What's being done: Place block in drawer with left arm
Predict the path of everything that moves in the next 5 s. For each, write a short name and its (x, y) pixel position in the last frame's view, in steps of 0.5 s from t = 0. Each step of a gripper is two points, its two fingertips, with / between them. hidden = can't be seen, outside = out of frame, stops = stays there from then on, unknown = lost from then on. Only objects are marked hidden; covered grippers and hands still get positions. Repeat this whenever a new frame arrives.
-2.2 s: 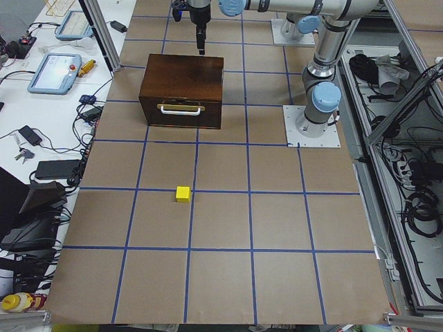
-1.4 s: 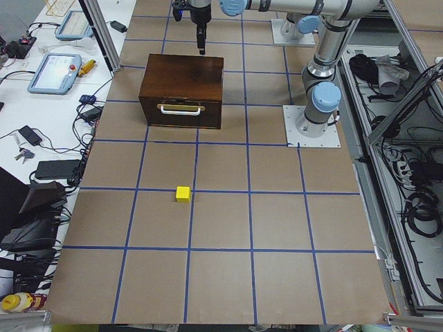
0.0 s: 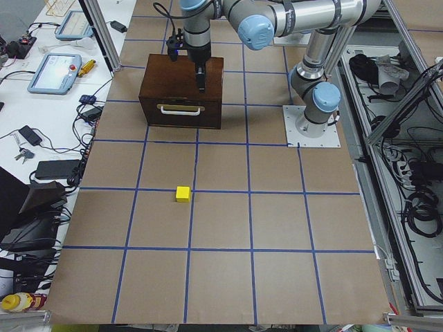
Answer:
wooden drawer with white handle: (181, 111) (181, 111) (181, 111) (181, 111) (181, 111) (181, 111) (181, 111) (180, 113) (180, 114) (180, 116) (179, 120)
robot's left gripper: (202, 91)/(202, 74) (204, 121)/(206, 101) (196, 132)/(197, 112) (186, 145)/(187, 124) (179, 135)/(181, 115) (177, 129)/(179, 110) (176, 131)/(178, 112) (176, 132)/(178, 113) (175, 135)/(177, 116) (177, 144)/(179, 125) (181, 154)/(184, 135)

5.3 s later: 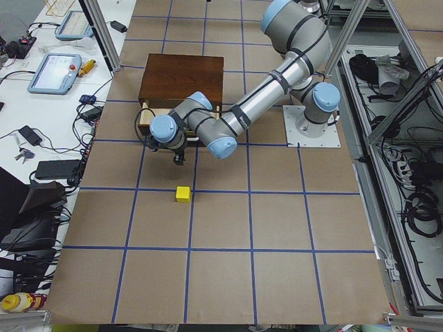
robot's left gripper: (184, 159)/(185, 139) (184, 160)/(186, 140) (183, 154)/(185, 133) (188, 141)/(191, 120) (198, 122)/(201, 100) (207, 99)/(210, 79) (206, 72)/(206, 55) (203, 59)/(203, 45) (200, 58)/(201, 45) (199, 59)/(200, 46) (201, 76)/(203, 61)

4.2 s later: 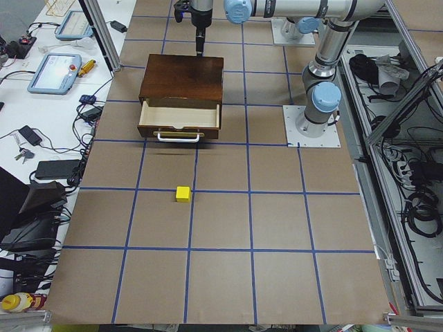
robot's left gripper: (200, 58)/(201, 45) (199, 63)/(200, 49) (203, 86)/(206, 70) (208, 125)/(216, 106) (195, 152)/(212, 137) (179, 167)/(202, 162) (172, 179)/(194, 178) (174, 188)/(195, 187) (174, 189)/(195, 189) (175, 191)/(196, 191) (176, 194)/(196, 194)

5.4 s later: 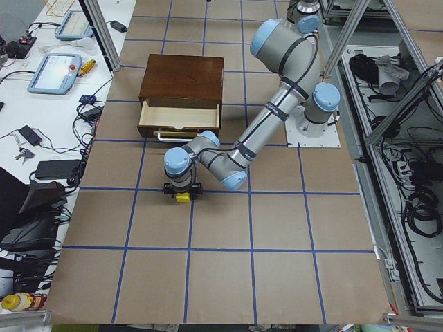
yellow block: (183, 194) (183, 194) (183, 195) (183, 195) (184, 196) (183, 194) (185, 184) (187, 161) (182, 135) (177, 112) (179, 116)
robot's left gripper: (175, 195)/(195, 195) (175, 196)/(195, 196) (175, 196)/(195, 196) (179, 197)/(191, 197) (179, 197)/(191, 197) (179, 197)/(191, 196) (179, 187)/(191, 187) (183, 157)/(196, 157) (174, 117)/(187, 117) (173, 116)/(185, 116) (170, 117)/(190, 117)

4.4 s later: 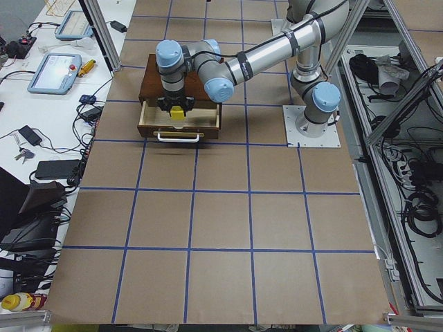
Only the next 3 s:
robot's left gripper: (173, 115)/(185, 115) (171, 119)/(189, 118) (176, 99)/(197, 96) (194, 82)/(213, 70) (198, 68)/(207, 53) (198, 55)/(200, 42) (198, 53)/(199, 40)

